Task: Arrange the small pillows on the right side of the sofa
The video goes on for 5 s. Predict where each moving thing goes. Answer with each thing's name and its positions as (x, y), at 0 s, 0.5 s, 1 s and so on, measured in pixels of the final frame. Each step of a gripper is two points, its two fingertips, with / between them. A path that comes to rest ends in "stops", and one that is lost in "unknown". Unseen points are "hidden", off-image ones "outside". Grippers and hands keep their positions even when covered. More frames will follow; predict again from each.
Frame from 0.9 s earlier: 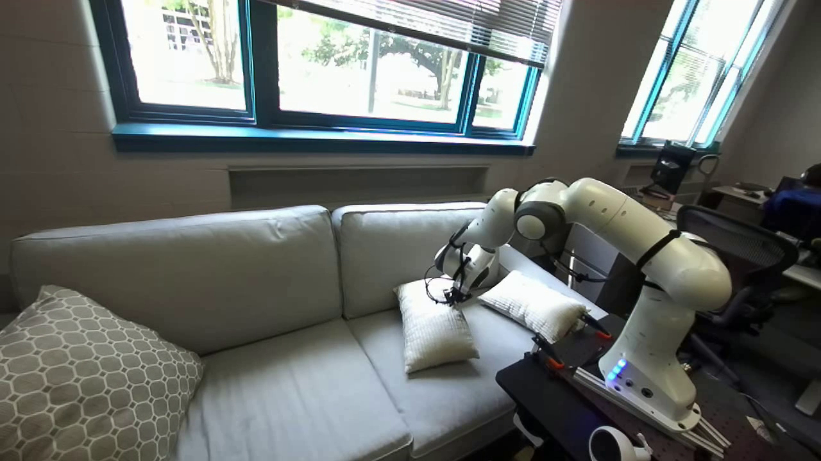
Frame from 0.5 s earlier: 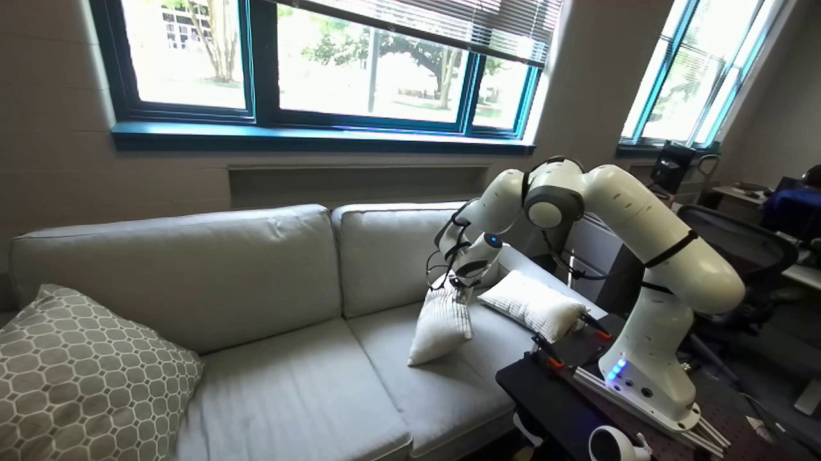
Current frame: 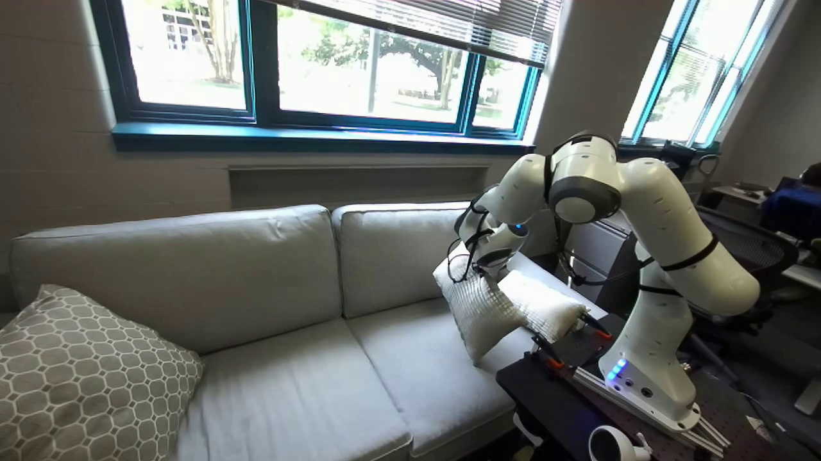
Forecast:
small white textured pillow: (477, 305) (513, 306) (525, 304) (522, 297) (507, 288) (495, 292) (495, 297) stops
gripper: (480, 274)/(482, 273) (514, 273)/(516, 273) (528, 279)/(530, 279) (523, 272)/(524, 272) (508, 261)/(509, 261) (495, 268)/(496, 268) (496, 276)/(497, 276) (496, 286)/(497, 286) (501, 283)/(502, 284) (504, 282)/(505, 282) (508, 279)/(518, 284)

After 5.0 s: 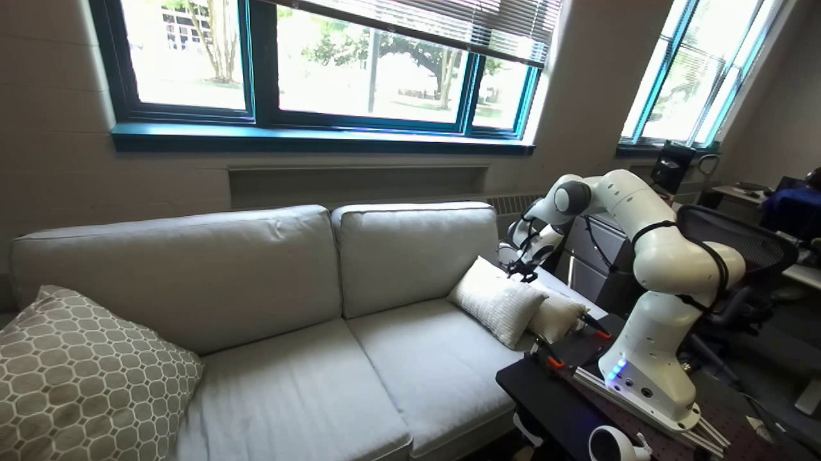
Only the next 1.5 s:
gripper: (508, 279)/(518, 284) (517, 279)/(535, 287) (512, 268)/(530, 275) (496, 250)/(514, 256)

